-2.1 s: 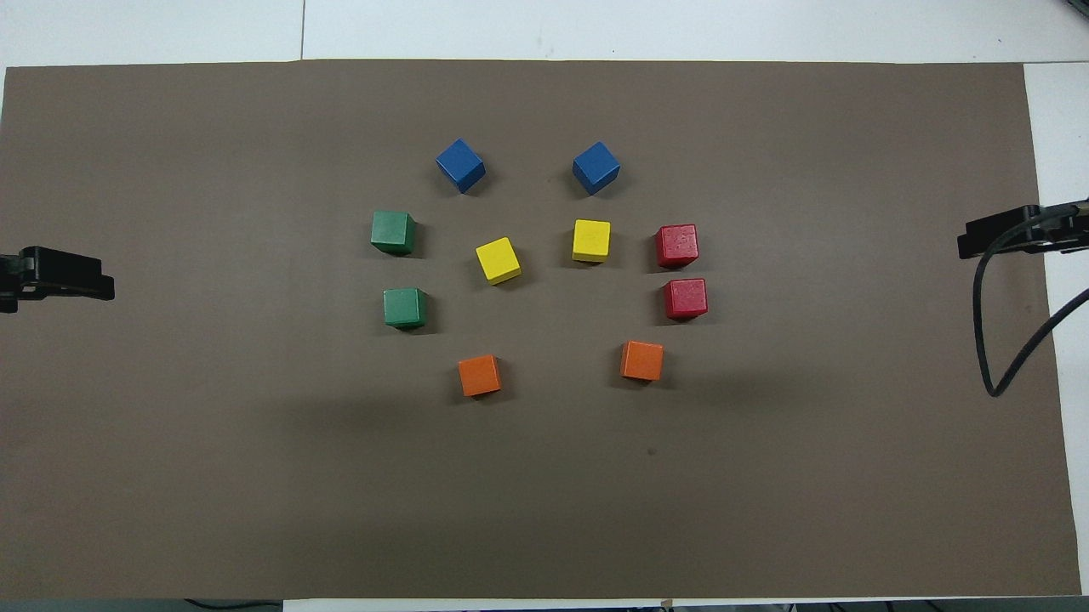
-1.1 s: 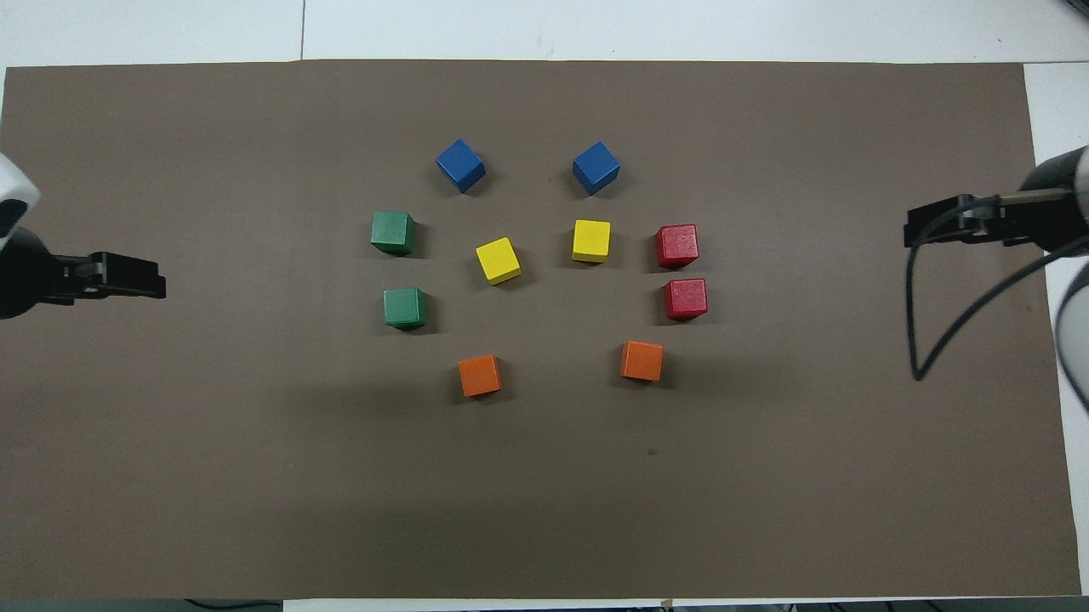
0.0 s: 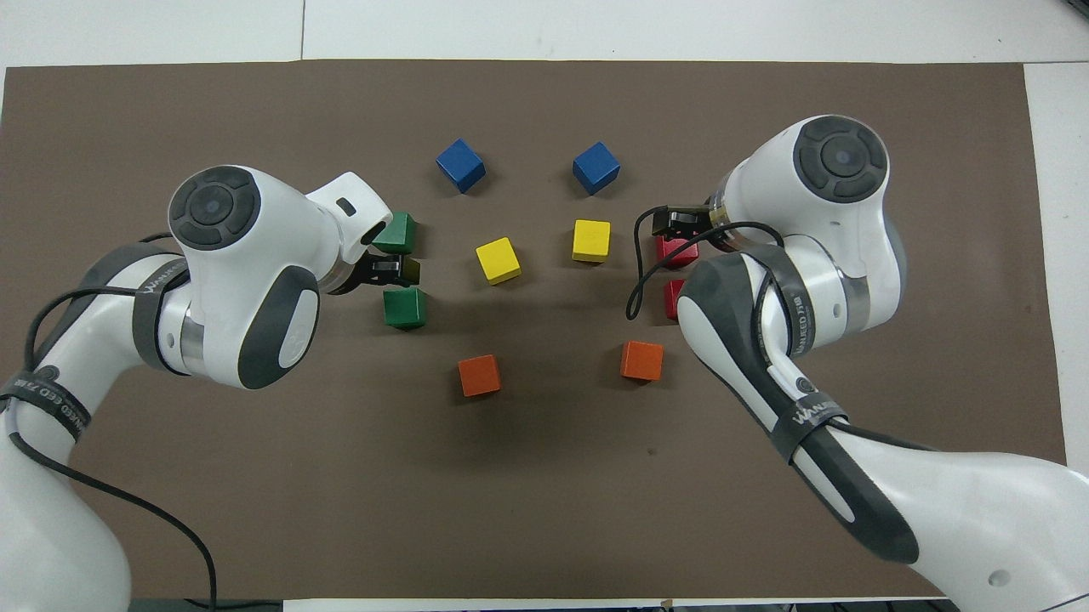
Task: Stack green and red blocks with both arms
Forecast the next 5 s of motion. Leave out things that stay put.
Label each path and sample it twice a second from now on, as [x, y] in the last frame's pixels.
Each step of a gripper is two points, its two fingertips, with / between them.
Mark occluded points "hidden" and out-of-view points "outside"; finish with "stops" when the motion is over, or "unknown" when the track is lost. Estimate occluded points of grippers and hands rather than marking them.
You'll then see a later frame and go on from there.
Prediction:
green block: [403, 308] [403, 308] [403, 308] [377, 297] [338, 280] [140, 297] [135, 311] stops
red block: [684, 299] [684, 299] [684, 299] [684, 299] [684, 299] [866, 229] [877, 247] [864, 265] [864, 268] hidden [864, 269]
robot's left gripper: [401, 274]/[338, 274] [435, 297]/[376, 295] [433, 306]/[375, 304] [428, 309]/[391, 309] [366, 281]/[331, 284] [155, 295]/[119, 297] [152, 314]/[119, 317] [154, 315]/[120, 317] [126, 278]/[63, 279] [284, 215]/[217, 217] [383, 215]/[321, 212]
robot's right gripper: [738, 236]/[673, 229] [719, 268]/[658, 268] [725, 289]/[664, 291] [724, 295]/[665, 298] [708, 300]/[670, 301] [879, 224]/[840, 228] [899, 248]/[864, 252] [885, 265]/[851, 270] [895, 266]/[842, 274] [887, 221]/[819, 223] [749, 215]/[684, 218]

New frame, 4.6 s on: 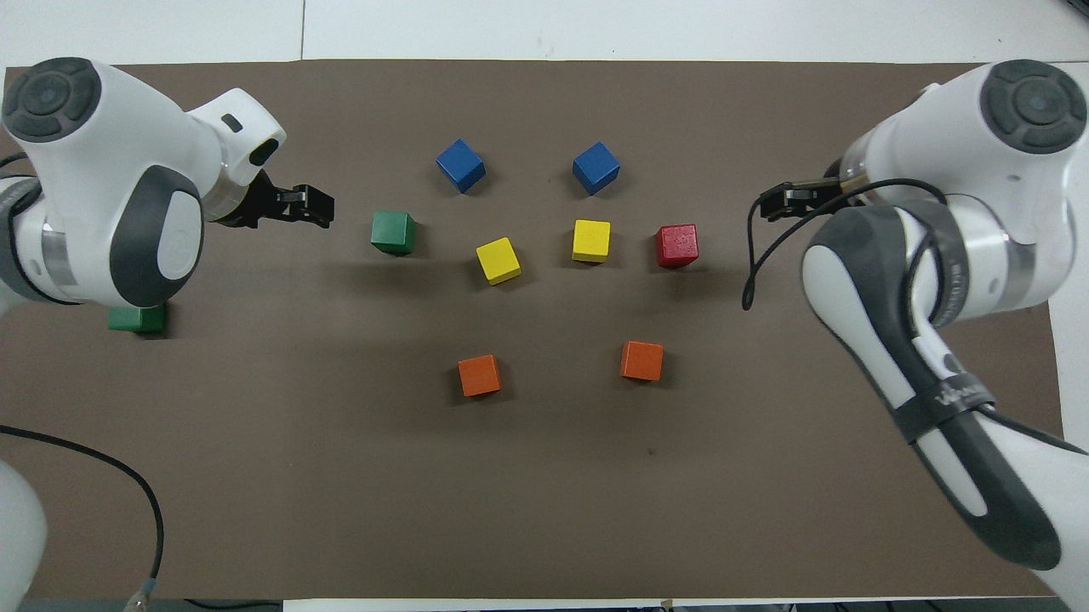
green block: [393, 231] [393, 231] [393, 231] [390, 231] [349, 229] [210, 236] [97, 294] [94, 311] [103, 313] stops
red block: [677, 245] [677, 245] [677, 245] [677, 245] [679, 244] [713, 237] [827, 215] [884, 236] [881, 255] [876, 262] [875, 265]
robot's left gripper: [323, 216]/[257, 218] [400, 217]/[340, 214] [411, 216]/[353, 211] [417, 228]/[370, 222] [379, 220]/[346, 217] [225, 230]/[187, 227] [112, 293]/[76, 288] [115, 309]/[79, 306] [123, 311]/[88, 309] stops
robot's right gripper: [840, 209]/[770, 211] [737, 215]/[673, 218] [708, 217]/[646, 218] [713, 228]/[654, 229] [708, 235]/[650, 236] [721, 225]/[687, 229] [853, 197]/[816, 204] [899, 225]/[862, 229] [894, 241]/[858, 244] [891, 250]/[855, 254] [892, 255]/[856, 263]

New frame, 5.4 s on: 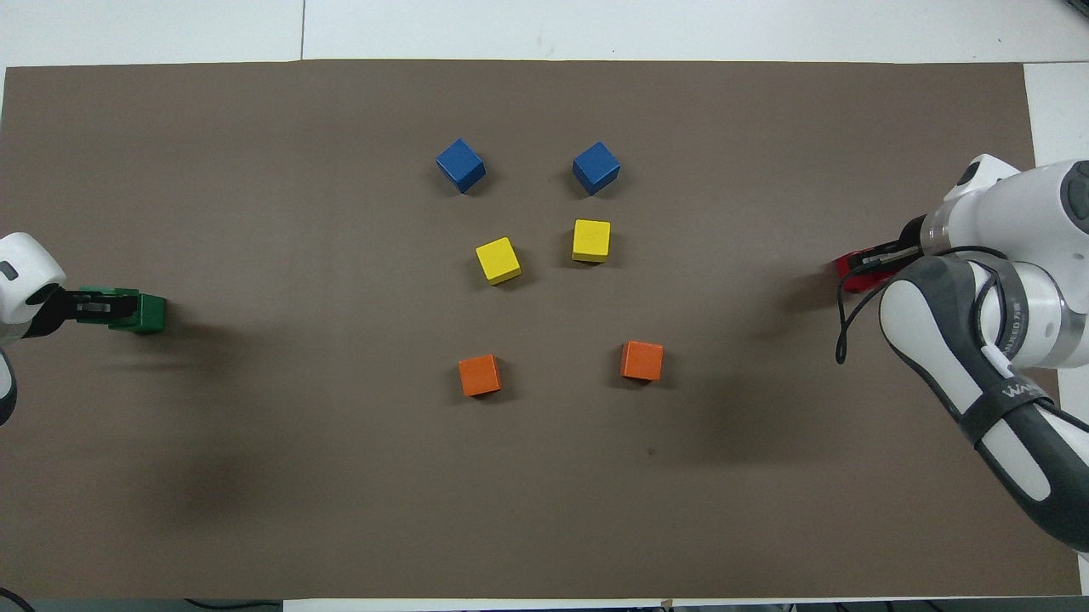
robot's left gripper: [128, 300]/[91, 298] [138, 302]/[75, 298] [104, 282]/[38, 277] [58, 264]/outside [59, 258]/outside [63, 277]/outside [89, 290]/outside [83, 288]/outside stops
robot's right gripper: [891, 254]/[856, 263] [891, 251]/[856, 259] [892, 250]/[857, 258] [900, 250]/[864, 258] [905, 250]/[869, 258] [903, 250]/[867, 258] [903, 250]/[867, 258] [893, 249]/[858, 258] [894, 247]/[856, 257] [917, 236]/[855, 252] [956, 207]/[881, 218]

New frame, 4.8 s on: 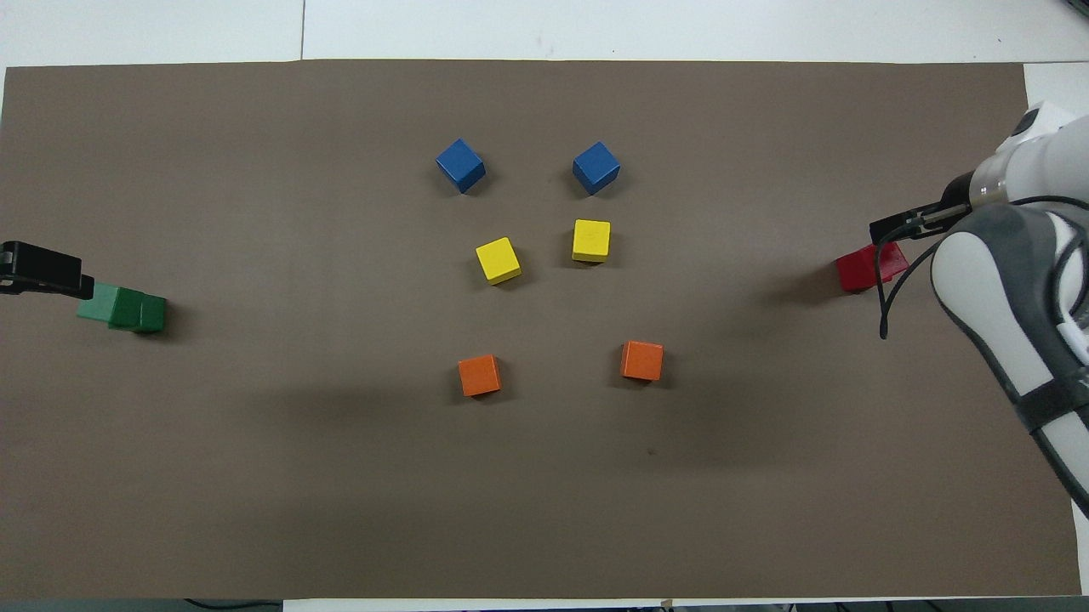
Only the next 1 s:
robot's right gripper: [945, 219]/[877, 234] [969, 224]/[883, 231] [1034, 250]/[938, 255]

